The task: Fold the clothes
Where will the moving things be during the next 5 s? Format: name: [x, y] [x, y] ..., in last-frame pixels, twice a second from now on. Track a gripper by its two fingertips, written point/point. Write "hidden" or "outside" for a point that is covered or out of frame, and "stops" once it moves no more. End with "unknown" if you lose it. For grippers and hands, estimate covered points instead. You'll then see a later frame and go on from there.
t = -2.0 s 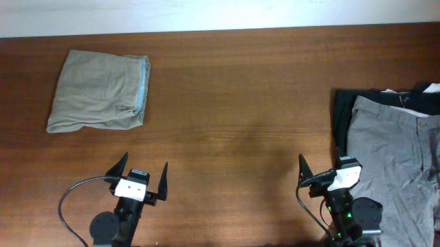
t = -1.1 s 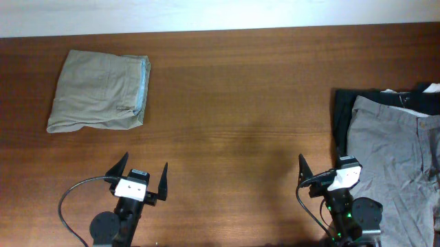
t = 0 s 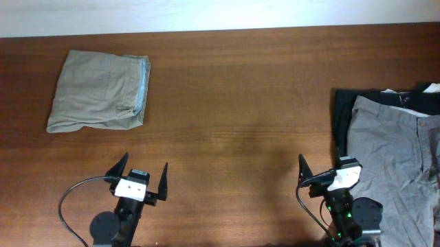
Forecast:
gray shorts: [399, 176] [399, 176] [399, 176] [399, 176] [399, 176] [371, 159] [318, 151] [306, 150] [306, 150] [297, 147] [253, 132]
robot's left gripper: [128, 154]/[165, 164] [125, 150]/[164, 162] [124, 115]/[161, 124] [141, 112]/[174, 121] [164, 111]/[194, 123] [159, 113]/[190, 124] [114, 79]/[156, 91] [210, 95]/[218, 100] [240, 90]/[256, 106] [246, 108]/[246, 108] [149, 80]/[163, 81]
robot's right gripper: [302, 156]/[336, 149] [299, 157]/[334, 147] [303, 123]/[337, 122] [345, 92]/[373, 109] [358, 110]/[359, 111] [357, 61]/[357, 61] [187, 114]/[212, 100] [291, 79]/[325, 79] [288, 103]/[320, 103] [290, 108]/[322, 108] [291, 108]/[324, 109]

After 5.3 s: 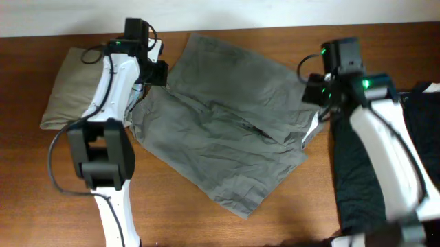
gray shorts: [227, 123] [228, 124] [229, 125] [232, 125] [232, 125] [232, 125] [234, 130] [234, 135] [230, 139] [222, 135] [210, 130]
robot's left gripper: [148, 79]/[165, 80] [142, 74]/[166, 77] [141, 74]/[167, 78] [140, 82]/[167, 86] [139, 89]/[166, 92] [139, 97]/[165, 100] [132, 139]/[150, 138] [140, 173]/[141, 173] [162, 73]/[182, 77] [174, 84]/[176, 85] [151, 84]/[161, 82]
robot's right gripper: [311, 91]/[334, 98] [303, 108]/[313, 113] [317, 115]/[317, 115] [330, 104]/[340, 110] [323, 101]/[324, 101] [329, 61]/[334, 64] [323, 48]/[336, 56] [324, 61]/[339, 68] [316, 72]/[330, 80] [313, 72]/[328, 81] [295, 75]/[312, 79]

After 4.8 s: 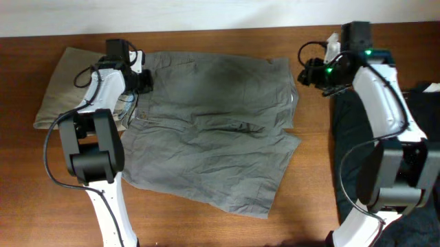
robot's left gripper: [146, 87]/[151, 87] [144, 67]/[156, 66] [151, 68]/[164, 68] [152, 67]/[165, 66] [151, 66]/[166, 65] [155, 64]/[170, 64] [157, 63]/[172, 63] stops
robot's right gripper: [299, 78]/[316, 83] [281, 76]/[296, 81] [278, 71]/[291, 76] [277, 82]/[288, 87] [286, 71]/[295, 75] [277, 79]/[284, 83] [286, 68]/[296, 73] [278, 81]/[287, 85] [290, 64]/[290, 64] [281, 72]/[287, 75] [282, 70]/[291, 74]

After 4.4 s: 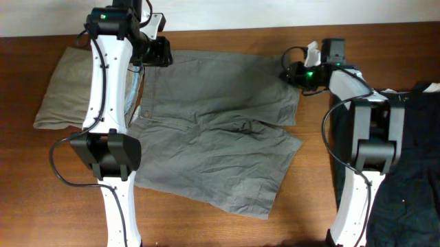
gray shorts: [212, 130] [212, 130] [212, 130] [214, 129] [220, 127] [222, 126] [222, 126] [222, 126] [222, 126] [224, 125] [226, 124]
robot's left gripper: [157, 61]/[173, 61] [157, 61]/[173, 62] [156, 62]/[173, 62] [156, 61]/[173, 62] [156, 59]/[173, 60] [156, 60]/[174, 60] [136, 71]/[158, 72] [132, 92]/[155, 94] [141, 91]/[165, 95] stops
robot's right gripper: [281, 76]/[289, 79] [286, 67]/[296, 71] [286, 65]/[291, 67] [285, 70]/[288, 72] [298, 49]/[298, 49] [310, 45]/[325, 56] [329, 68]/[347, 79] [301, 82]/[315, 87] [298, 61]/[309, 66] [299, 55]/[299, 55] [304, 45]/[321, 56]

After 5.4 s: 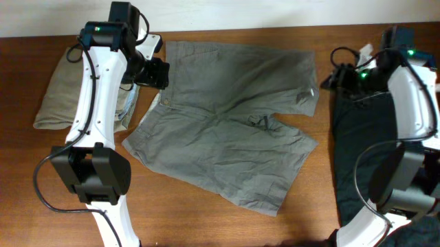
gray shorts: [228, 123] [228, 123] [228, 123] [237, 126] [248, 126] [250, 126] [238, 126] [217, 127] [220, 118] [223, 115] [223, 115]
robot's left gripper: [141, 81]/[168, 84] [141, 81]/[168, 85] [141, 85]/[168, 89] [141, 92]/[169, 97] [151, 126]/[171, 129] [174, 114]/[185, 116] [141, 121]/[141, 121] [143, 121]/[150, 118] [142, 120]/[155, 117] [94, 98]/[117, 96] [127, 169]/[140, 164]
robot's right gripper: [320, 87]/[337, 97] [321, 120]/[321, 120] [309, 113]/[309, 113] [310, 133]/[327, 141] [330, 144]/[330, 144] [322, 126]/[334, 131] [298, 151]/[302, 153] [294, 138]/[310, 142] [314, 105]/[331, 109] [320, 99]/[343, 106] [287, 165]/[309, 173]

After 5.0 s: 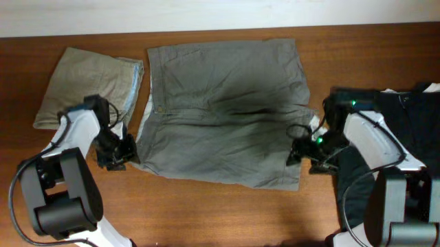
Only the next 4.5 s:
gray shorts: [223, 115] [226, 113] [227, 113] [224, 114] [228, 123] [232, 124] stops
robot's left gripper: [127, 169]/[140, 164] [142, 158]/[142, 158] [143, 159]/[143, 159] [134, 151]/[134, 151] [133, 152]/[133, 152] [113, 146]/[123, 141] [135, 142]/[151, 135] [148, 105]/[156, 104] [147, 107]/[147, 107] [134, 126]/[149, 120]
robot's right gripper: [287, 165]/[309, 173] [285, 178]/[306, 187] [288, 185]/[293, 187] [329, 137]/[329, 137] [309, 89]/[309, 89] [292, 68]/[295, 70] [281, 97]/[298, 104] [275, 110]/[290, 114] [292, 118]/[309, 123] [285, 93]/[304, 98]

